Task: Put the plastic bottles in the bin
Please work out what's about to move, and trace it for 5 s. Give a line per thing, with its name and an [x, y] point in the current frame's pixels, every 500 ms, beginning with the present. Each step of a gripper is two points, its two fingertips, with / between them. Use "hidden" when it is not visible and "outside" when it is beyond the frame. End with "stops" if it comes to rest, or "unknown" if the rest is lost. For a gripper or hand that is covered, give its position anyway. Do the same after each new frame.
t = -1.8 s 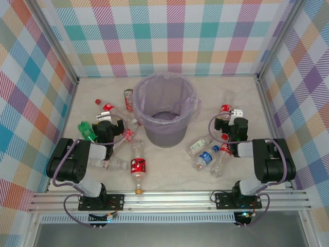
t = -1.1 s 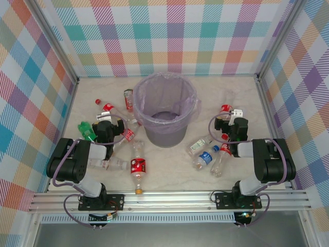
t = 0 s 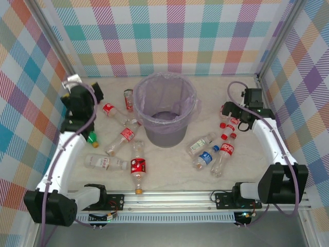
gray bin with purple liner: [165, 109] [165, 109] [165, 109] [166, 109] [166, 109] [167, 109] [168, 109] [169, 109] [169, 110] [170, 111] [170, 116]
small whitish bottle with red cap: [231, 127] [231, 127] [232, 126] [235, 124] [238, 121] [230, 117] [206, 110] [182, 102] [169, 105] [165, 113] [172, 123]
tall clear cola bottle with red label: [223, 156] [223, 156] [224, 157] [226, 158] [228, 159] [230, 160] hidden hidden hidden hidden [251, 171]
robot's left gripper: [71, 95]/[92, 86] [116, 86]/[132, 83] [133, 101]/[146, 100] [137, 103]/[148, 102] [138, 102]/[150, 101] [136, 103]/[148, 103] [138, 103]/[147, 102] stops
robot's right gripper: [227, 110]/[246, 115] [231, 117]/[246, 125] [235, 116]/[245, 123] [231, 121]/[239, 127] [237, 117]/[245, 122] [241, 104]/[249, 109] [216, 82]/[222, 83] [171, 85]/[179, 84] [163, 101]/[171, 99] [161, 106]/[174, 102] [178, 94]/[194, 89]

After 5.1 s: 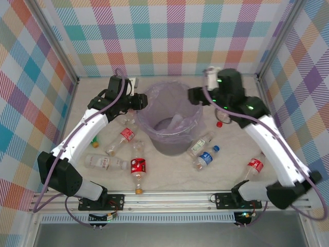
tall clear cola bottle with red label: [251, 171] [251, 172] [251, 172] [249, 171] [245, 169] [242, 163] [243, 155] [244, 138] [234, 112] [214, 106] [194, 101]
robot's right gripper: [191, 91]/[208, 87] [246, 121]/[268, 130] [253, 147]/[268, 162] [251, 151]/[264, 166] [248, 150]/[259, 164] [244, 147]/[251, 157] [245, 134]/[252, 142] [245, 118]/[253, 125] [229, 86]/[238, 89] [184, 73]/[194, 73] [170, 80]/[179, 80]

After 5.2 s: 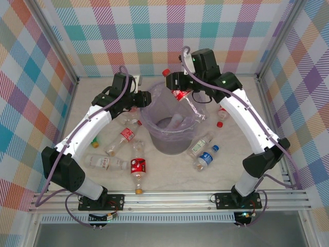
tall clear cola bottle with red label: [186, 98] [180, 88] [174, 104] [173, 107] [170, 113] [168, 120] [166, 125] stops
clear cola bottle with red label: [225, 108] [225, 108] [225, 108] [225, 108] [225, 108] [225, 108] [225, 108] [225, 108] [225, 108] [227, 108] [234, 99]
robot's right gripper: [167, 82]/[176, 81] [162, 72]/[172, 70] [158, 91]/[167, 89] [158, 94]/[168, 91] [159, 89]/[171, 85] [209, 79]/[226, 81] [228, 94]/[245, 102] [223, 92]/[237, 100] [221, 98]/[233, 105] [224, 100]/[233, 105] [234, 92]/[242, 96]

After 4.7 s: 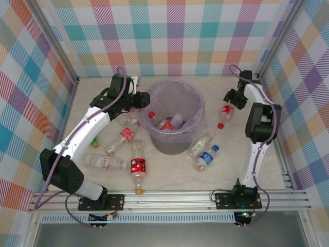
tall clear cola bottle with red label: [166, 125] [166, 125] [166, 125] [166, 125] [169, 124] [173, 122] [174, 122] [174, 122] [174, 122] [174, 121] [176, 119]
clear cola bottle with red label: [228, 109] [238, 92] [207, 97] [177, 103] [168, 111] [165, 121] [163, 122] [163, 122] [163, 122] [164, 122] [166, 120]
robot's right gripper: [227, 101]/[235, 106] [238, 77]/[245, 81] [208, 67]/[215, 67] [165, 87]/[172, 86] [162, 106]/[172, 103] [160, 102]/[174, 97] [182, 93]/[201, 89] [220, 120]/[239, 127] [209, 152]/[223, 162] [204, 150]/[216, 160] [204, 151]/[214, 158]

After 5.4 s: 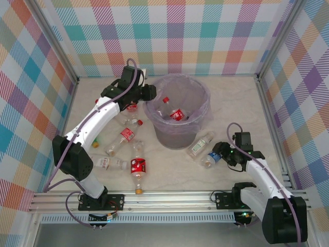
bottle with blue label and cap: [214, 156] [226, 143] [229, 120] [225, 91] [180, 96] [178, 104] [177, 113] [180, 116] stops
robot's right gripper: [215, 149]/[222, 156] [224, 137]/[232, 143] [240, 117]/[249, 121] [224, 85]/[234, 86] [176, 93]/[185, 88] [171, 104]/[178, 98] [166, 110]/[177, 101] [174, 99]/[187, 91] [233, 97]/[248, 99] [229, 121]/[238, 127] [218, 126]/[224, 133]

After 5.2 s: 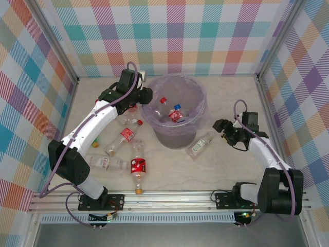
clear bottle with pale green label: [200, 145] [200, 145] [200, 145] [202, 144] [212, 139] [226, 123] [232, 98] [194, 92] [174, 105] [172, 114] [172, 118]
robot's right gripper: [214, 127]/[221, 135] [207, 131]/[215, 140] [204, 133]/[211, 141] [205, 135]/[211, 142] [210, 134]/[215, 139] [232, 108]/[238, 111] [242, 83]/[249, 84] [192, 71]/[198, 70] [165, 96]/[171, 94] [164, 109]/[172, 106] [164, 108]/[176, 105]

